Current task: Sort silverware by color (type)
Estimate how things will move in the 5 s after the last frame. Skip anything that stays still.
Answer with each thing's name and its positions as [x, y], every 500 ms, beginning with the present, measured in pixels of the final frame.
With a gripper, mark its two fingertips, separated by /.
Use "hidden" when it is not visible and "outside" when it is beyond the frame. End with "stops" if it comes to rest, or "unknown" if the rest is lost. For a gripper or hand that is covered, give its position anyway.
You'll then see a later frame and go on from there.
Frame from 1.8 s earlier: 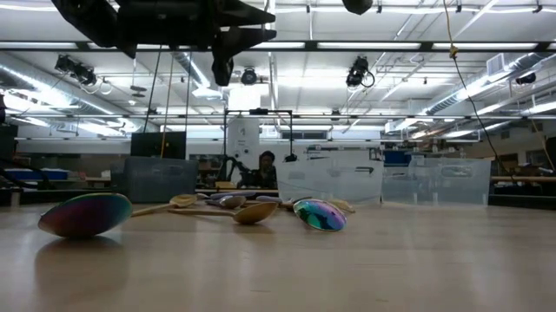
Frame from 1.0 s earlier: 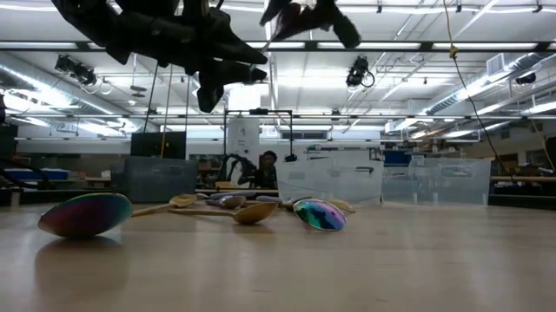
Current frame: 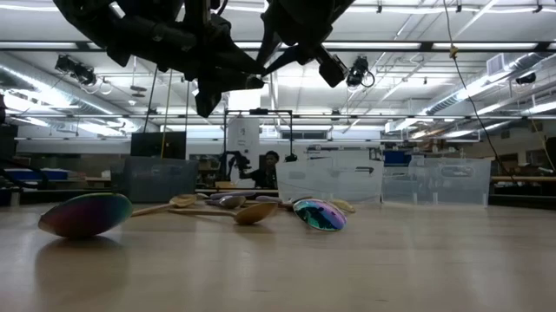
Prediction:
iridescent spoon with teal handle: [274, 48] [275, 49] [280, 57] [285, 64] [294, 72] [307, 98] [319, 125] [326, 147] [324, 158] [324, 165] hidden
robot's left gripper: [263, 82]/[264, 73] [263, 81]/[264, 72] [263, 81]/[264, 71] [261, 79]/[263, 60] [241, 51]/[240, 37] [226, 29]/[224, 18] [226, 34]/[224, 22] [227, 20]/[223, 7] [225, 5]/outside outside outside
robot's right gripper: [264, 74]/[258, 67] [265, 75]/[265, 74] [265, 75]/[265, 75] [267, 77]/[267, 77] [281, 84]/[281, 84] [287, 108]/[287, 108] [294, 127]/[294, 127] [295, 141]/[295, 141] [294, 159]/[294, 159] [297, 168]/[297, 168] [296, 168]/[299, 169]

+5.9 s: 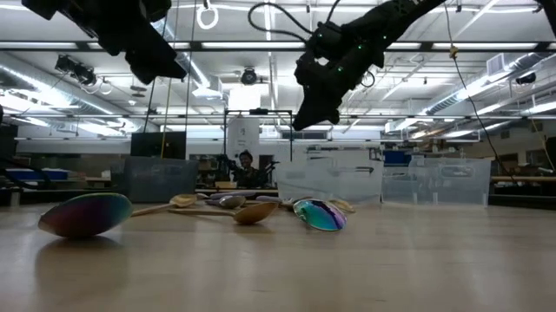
iridescent spoon with teal handle: [84, 215] [84, 215] [84, 215] [84, 215] [84, 215] [84, 215] [84, 215] [83, 213] [79, 204] [75, 194] [73, 166]
robot's left gripper: [184, 76]/[175, 59] [170, 124]/[169, 108] [148, 148]/[151, 133] [123, 178]/[104, 170] [113, 190]/[81, 185] [120, 189]/[85, 189] [100, 208]/[60, 212] [77, 233]/[37, 240] [54, 239]/[52, 240] [54, 208]/[53, 208] [63, 155]/[62, 155]
robot's right gripper: [293, 124]/[295, 127] [280, 78]/[281, 81] [288, 84]/[289, 86] [288, 86]/[289, 88] [288, 85]/[289, 88] [286, 83]/[287, 85] [286, 83]/[286, 85] [286, 83]/[286, 85] [286, 83]/[286, 85] [286, 83]/[287, 85] [290, 87]/[290, 89]

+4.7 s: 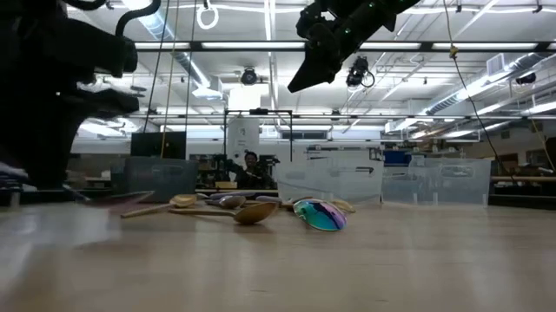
iridescent spoon with teal handle: [73, 190] [74, 149] [91, 112] [142, 59] [179, 51] [214, 50] [247, 52] [269, 88] [284, 106] [295, 129] [306, 132]
robot's left gripper: [51, 184]/[49, 185] [65, 144]/[64, 144] [84, 113]/[83, 113] [138, 67]/[138, 67] [179, 30]/[178, 30] [228, 23]/[228, 23] [250, 54]/[250, 53] [267, 95]/[267, 95] [285, 106]/[286, 106] [294, 131]/[294, 131] [306, 134]/[306, 134]
robot's right gripper: [289, 87]/[290, 89] [290, 88]/[291, 90] [290, 88]/[291, 90] [325, 84]/[324, 86] [342, 42]/[340, 45] [338, 39]/[337, 42] [338, 39]/[337, 43] [336, 38]/[336, 41] [341, 45]/[342, 47] [346, 45]/[347, 47] [346, 44]/[347, 46]

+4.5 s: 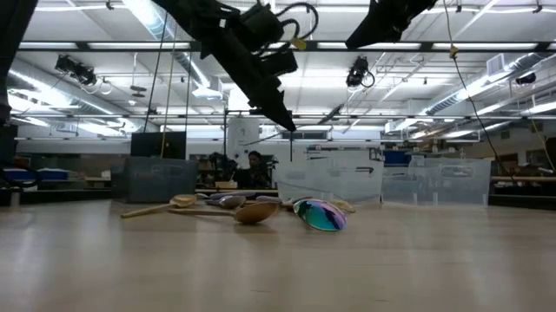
iridescent spoon with teal handle: [295, 128] [305, 132] [317, 132] [317, 140] [309, 148] [310, 146] [311, 144] [316, 139] [321, 134] [324, 128] [325, 121]
robot's left gripper: [294, 129]/[294, 129] [304, 135]/[304, 135] [315, 129]/[315, 130] [315, 141]/[315, 141] [304, 148]/[303, 149] [303, 146]/[303, 147] [308, 145]/[308, 145] [313, 134]/[313, 134] [314, 131]/[314, 132] [319, 123]/[319, 124] [321, 118]/[320, 119]
robot's right gripper: [346, 45]/[347, 47] [346, 44]/[347, 46] [346, 44]/[347, 46] [346, 44]/[347, 46] [346, 74]/[348, 75] [363, 99]/[366, 99] [379, 128]/[380, 128] [352, 105]/[355, 106] [350, 118]/[355, 121] [347, 117]/[351, 123] [350, 119]/[351, 119]

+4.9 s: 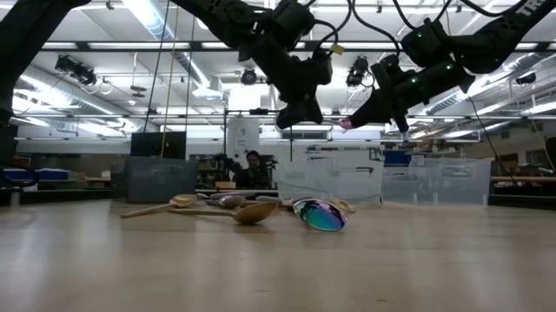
iridescent spoon with teal handle: [325, 122] [325, 118] [325, 127] [323, 133] [323, 138] [324, 147] [326, 156] [325, 160] [323, 160] [323, 163] [323, 166]
robot's left gripper: [320, 118]/[320, 119] [327, 114]/[326, 120] [325, 101]/[326, 109] [302, 108]/[304, 115] [283, 126]/[285, 129] [276, 130]/[279, 131] stops
robot's right gripper: [349, 117]/[350, 118] [349, 116]/[349, 116] [353, 125]/[353, 126] [355, 131]/[355, 131] [357, 136]/[357, 136] [363, 142]/[363, 143] [356, 150]/[357, 150] [353, 164]/[353, 164] [352, 158]/[352, 159] [353, 153]/[353, 154] [358, 157]/[359, 157]

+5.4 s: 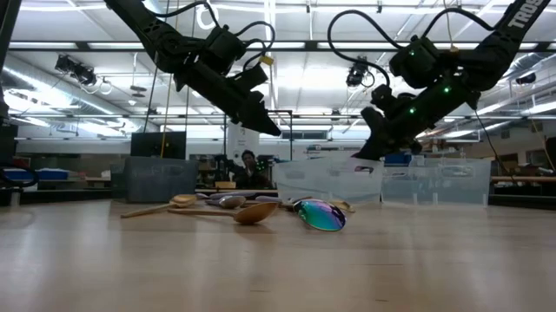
silver spoon with gray-purple handle: [226, 197] [226, 197] [226, 197] [226, 197] [226, 197] [224, 197] [223, 197] [208, 196] [200, 180] [188, 151] [172, 126]
robot's left gripper: [276, 133]/[279, 133] [278, 132]/[281, 132] [277, 135]/[280, 135] [258, 154]/[259, 154] [250, 171]/[248, 172] [248, 190]/[245, 192] [248, 196]/[244, 199] [244, 202]/[241, 204] [243, 190]/[242, 190] [229, 151]/[228, 151] [198, 141]/[196, 142]
robot's right gripper: [358, 158]/[358, 158] [357, 158]/[358, 158] [355, 155]/[359, 156] [350, 108]/[353, 111] [351, 93]/[354, 96] stops

